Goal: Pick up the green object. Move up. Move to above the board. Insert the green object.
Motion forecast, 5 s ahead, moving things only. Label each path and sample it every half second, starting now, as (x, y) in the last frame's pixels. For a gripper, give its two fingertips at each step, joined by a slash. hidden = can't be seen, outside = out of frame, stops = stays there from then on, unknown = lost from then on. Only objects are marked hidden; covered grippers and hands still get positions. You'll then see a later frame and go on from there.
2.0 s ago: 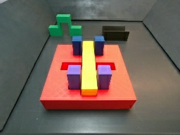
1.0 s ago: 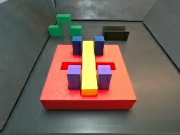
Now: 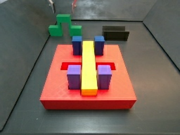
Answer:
green arch-shaped block: (65, 26) (66, 26) (66, 26) (66, 26) (66, 26) (66, 26) (67, 25) (67, 20) (66, 13) hidden hidden
gripper: (72, 13)/(55, 12) (75, 16)/(58, 16) (75, 20)/(58, 19) (75, 23)/(58, 22) (70, 23)/(62, 22) (69, 22)/(62, 22) (71, 22)/(63, 21) (70, 16)/(62, 16) outside outside outside

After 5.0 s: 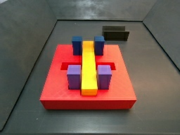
green arch-shaped block: hidden hidden (94, 1) (93, 21) (92, 40) (90, 44) (89, 47) (90, 50) (90, 54) (89, 57) (89, 60)
gripper: outside outside outside (101, 17)/(84, 17) (98, 38)/(84, 38) (98, 39)/(83, 39) (97, 40)/(82, 41) (97, 45)/(83, 45) (97, 48)/(83, 48) (94, 49)/(81, 49) (95, 55)/(82, 55)

